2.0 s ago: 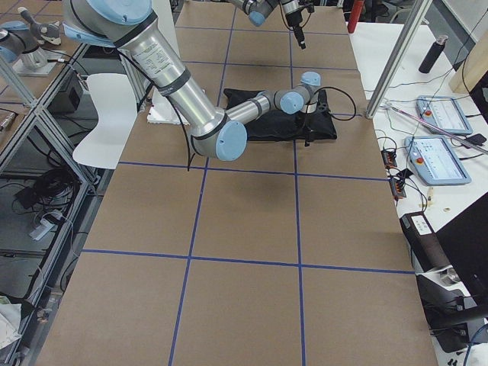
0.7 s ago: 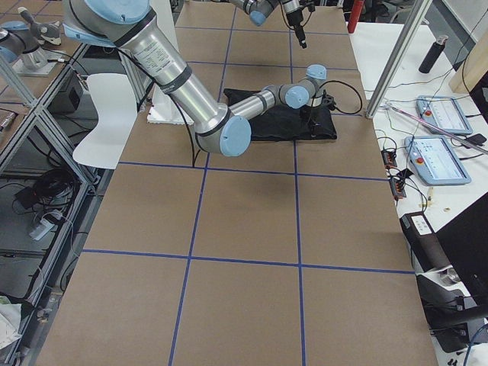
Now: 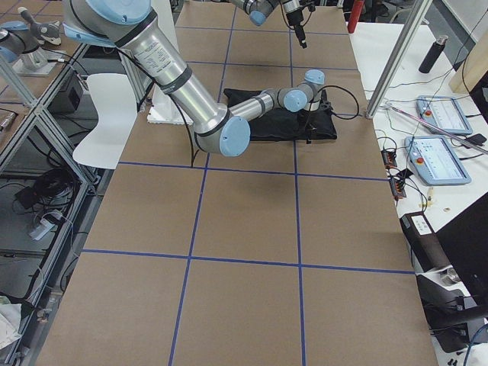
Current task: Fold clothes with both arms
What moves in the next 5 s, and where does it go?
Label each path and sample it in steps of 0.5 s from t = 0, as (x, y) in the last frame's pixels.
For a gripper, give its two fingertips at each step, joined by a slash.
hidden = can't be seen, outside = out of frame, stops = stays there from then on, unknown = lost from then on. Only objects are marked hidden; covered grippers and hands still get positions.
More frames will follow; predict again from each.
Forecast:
robot's left gripper: (303, 46)/(305, 49) (303, 46)/(305, 48) (303, 46)/(306, 48) (300, 45)/(302, 47) (280, 51)/(283, 51) (252, 65)/(256, 64) (233, 78)/(237, 78) (227, 83)/(232, 85) (227, 89)/(231, 91) stops
robot's right gripper: (300, 132)/(308, 143) (301, 135)/(309, 146) (303, 133)/(311, 145) (300, 118)/(304, 132) (286, 105)/(286, 121) (268, 104)/(267, 122) (255, 110)/(254, 128) stops

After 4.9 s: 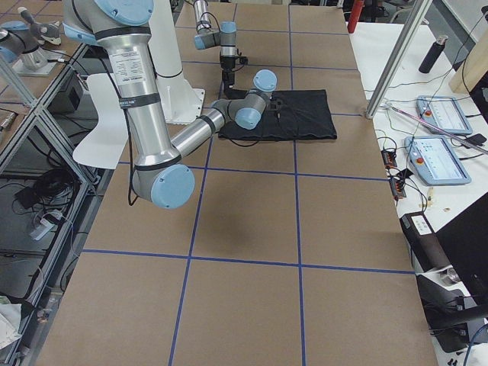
robot's right gripper: (252, 109)/(250, 127) (252, 109)/(251, 127) (252, 109)/(251, 127) (252, 109)/(251, 127) (252, 109)/(251, 126) (252, 109)/(251, 127) (251, 109)/(248, 126) (244, 108)/(239, 125) (235, 112)/(230, 127) (233, 119)/(227, 133) (231, 120)/(226, 134)

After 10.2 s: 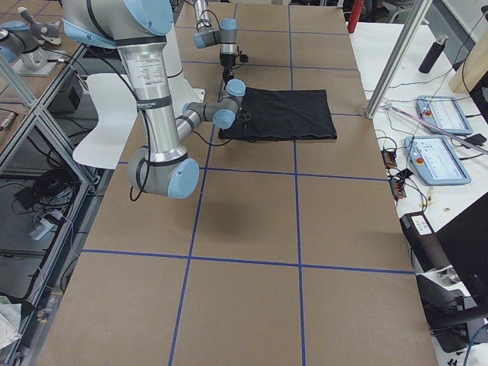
black folded garment: (278, 114) (278, 114) (278, 114) (278, 114) (278, 114) (276, 113) (273, 111) (270, 110) (274, 110) (281, 109) (287, 109)
robot's left gripper: (229, 93)/(229, 93) (229, 93)/(229, 93) (229, 92)/(229, 93) (229, 92)/(229, 92) (229, 92)/(229, 92) (228, 85)/(228, 85) (225, 80)/(225, 80) (222, 80)/(222, 80) (233, 73)/(233, 73) (258, 73)/(259, 73) (283, 75)/(284, 75)
robot's right gripper: (227, 125)/(222, 137) (227, 127)/(223, 136) (227, 127)/(224, 136) (227, 128)/(225, 132) (226, 129)/(226, 130) (224, 124)/(224, 124) (214, 115)/(214, 115) (215, 113)/(215, 113) (235, 111)/(234, 112) (257, 105)/(257, 105) (280, 102)/(280, 102)

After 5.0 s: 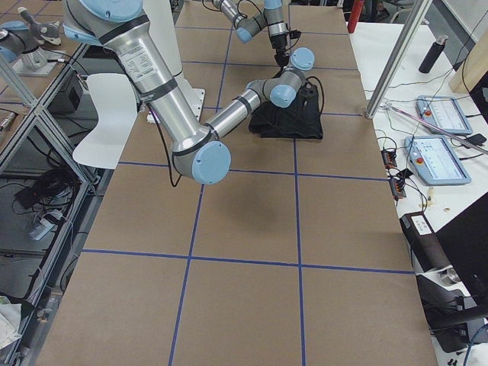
black folded garment: (287, 109) (291, 109) (293, 110) (295, 110) stops
robot's left gripper: (285, 75)/(285, 75) (296, 74)/(296, 74) (301, 80)/(301, 80) (305, 80)/(305, 80) (308, 78)/(309, 78) (312, 79)/(312, 79) (315, 81)/(316, 81) (319, 73)/(327, 74) (321, 68)/(331, 69) stops
robot's right gripper: (282, 102)/(282, 102) (301, 103)/(300, 103) (308, 107)/(308, 107) (310, 112)/(310, 112) (312, 116)/(312, 117) (313, 115)/(312, 115) (313, 113)/(313, 114) (322, 106)/(314, 115) (311, 97)/(302, 110) (302, 97)/(301, 111) (299, 106)/(304, 119)

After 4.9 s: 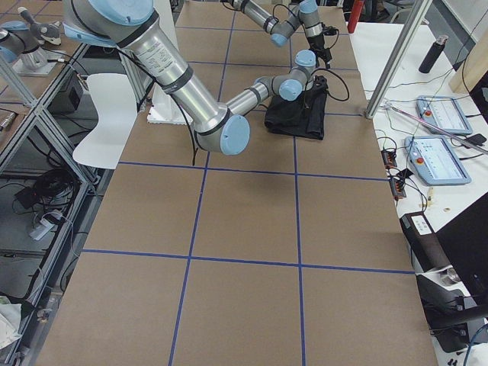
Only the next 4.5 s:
robot's right gripper: (299, 105)/(305, 118) (297, 110)/(302, 122) (296, 117)/(300, 124) (297, 119)/(300, 125) (296, 121)/(298, 124) (296, 122)/(298, 126) (296, 123)/(297, 125) (298, 122)/(299, 122) (306, 117)/(306, 117) (311, 122)/(311, 122)

